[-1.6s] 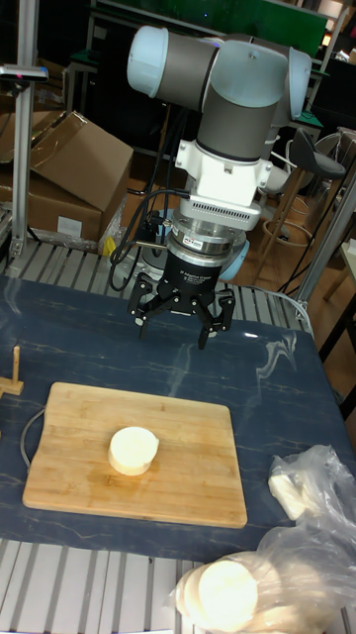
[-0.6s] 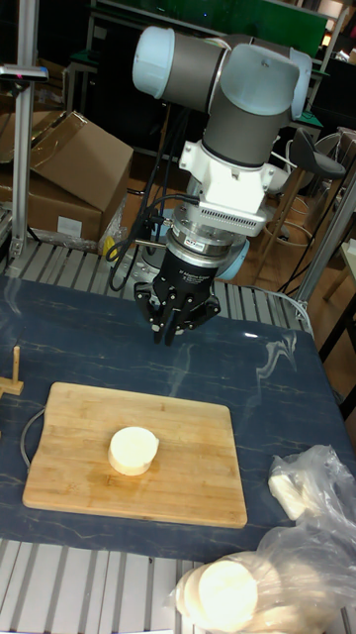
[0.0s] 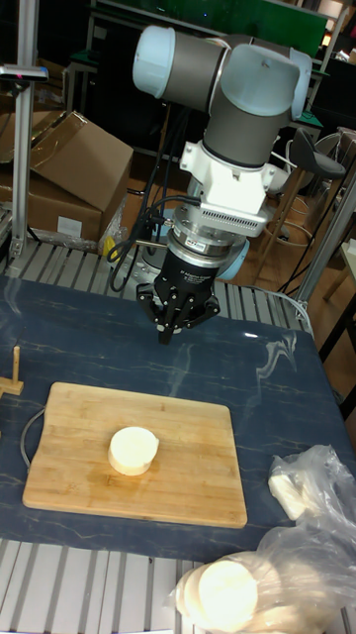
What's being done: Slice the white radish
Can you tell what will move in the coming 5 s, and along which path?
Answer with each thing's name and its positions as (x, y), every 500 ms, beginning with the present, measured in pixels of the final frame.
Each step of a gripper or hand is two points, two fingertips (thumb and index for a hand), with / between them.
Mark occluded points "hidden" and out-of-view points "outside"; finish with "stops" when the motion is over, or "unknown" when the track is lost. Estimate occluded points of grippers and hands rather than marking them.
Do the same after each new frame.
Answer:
black two-finger gripper: (161, 343)/(166, 344) (162, 343)/(167, 344) (163, 343)/(168, 344) (165, 343)/(170, 344) (169, 344)/(174, 344) (171, 345)/(176, 345) (167, 346)/(172, 346) (161, 347)/(166, 348) (124, 349)/(128, 350) (96, 349)/(101, 350) (74, 349)/(79, 350)

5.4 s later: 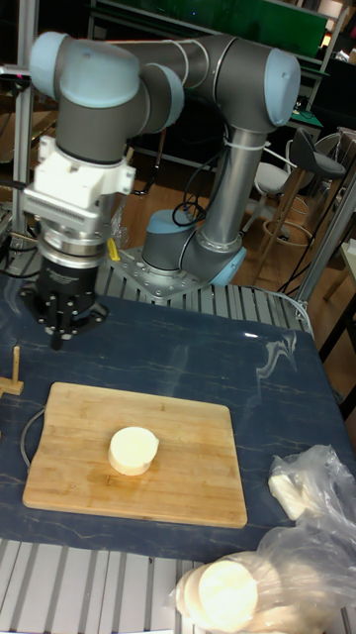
black two-finger gripper: (53, 349)/(58, 350) (23, 354)/(28, 355) (9, 355)/(14, 356) (7, 357)/(12, 359) (4, 359)/(11, 361) (0, 361)/(15, 366) (0, 367)/(12, 372) (0, 372)/(9, 377) (0, 377)/(6, 382) (0, 381)/(3, 387) (0, 382)/(1, 388)

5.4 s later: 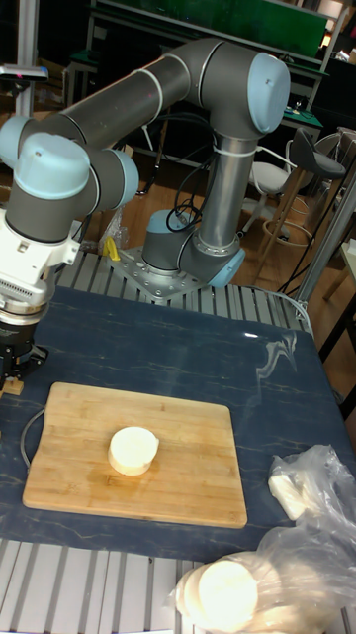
steel kitchen knife: hidden hidden hidden hidden hidden (2, 354) (32, 372) (56, 380) (86, 391) (132, 410) (150, 426)
black two-finger gripper: (0, 383)/(0, 389) (0, 385)/(0, 389) (0, 387)/(0, 389) (3, 376)/(4, 377) (7, 356)/(10, 358) (11, 337)/(17, 338) (46, 342)/(52, 343) (60, 347)/(67, 348) (82, 356)/(89, 357) (126, 372)/(132, 373) (140, 384)/(147, 385)
human hand: outside outside (274, 430)/(276, 419) (275, 431)/(277, 420) (276, 434)/(278, 422) (277, 436)/(280, 425) (277, 438)/(280, 427) (278, 439)/(281, 428) (278, 441)/(281, 429) stops

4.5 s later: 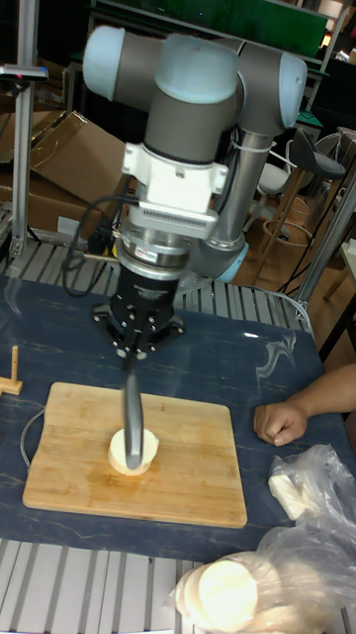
steel kitchen knife: (132, 410) (150, 426) (167, 442) (157, 454) (148, 465) (148, 472) (148, 479) (148, 485) stops
black two-finger gripper: (126, 372)/(132, 373) (140, 384)/(147, 385) (155, 397)/(162, 397) (152, 409)/(159, 410) (150, 421)/(157, 422) (151, 429)/(158, 430) (151, 437)/(158, 438) (152, 443)/(158, 444) stops

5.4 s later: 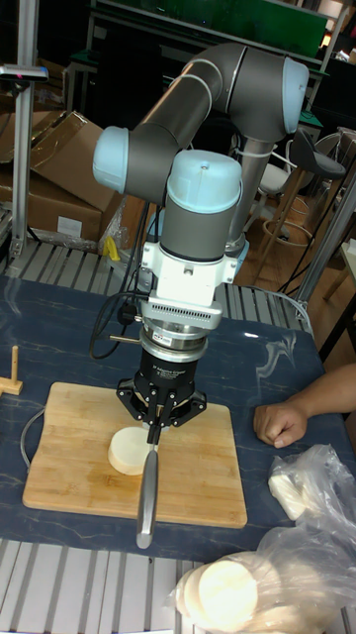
steel kitchen knife: (149, 485) (149, 482) (150, 478) (148, 473) (147, 474) (147, 478) (149, 480) (149, 482) (149, 485) (148, 489) (146, 492)
black two-finger gripper: (150, 443)/(156, 445) (149, 439)/(155, 440) (148, 435)/(154, 436) (146, 430)/(152, 431) (146, 430)/(153, 431) (149, 434)/(156, 436) (150, 436)/(157, 438) (151, 439)/(157, 440) (150, 441)/(157, 442) (150, 445)/(156, 446) (149, 450)/(155, 451)

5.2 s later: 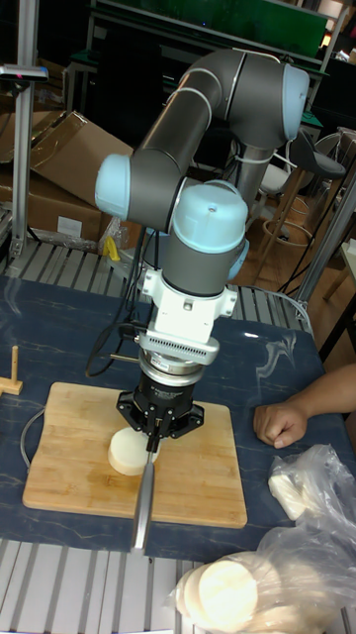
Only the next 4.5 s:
steel kitchen knife: (146, 494) (141, 498) (139, 493) (139, 483) (140, 474) (137, 476) (134, 478) (132, 480) stops
round white radish chunk: (132, 451) (126, 451) (123, 451) stops
black two-finger gripper: (149, 451)/(155, 452) (145, 455)/(151, 457) (143, 450)/(149, 452) (143, 439)/(149, 440) (143, 427)/(150, 428) (141, 430)/(147, 431) (139, 432)/(145, 434) (137, 434)/(144, 436) stops

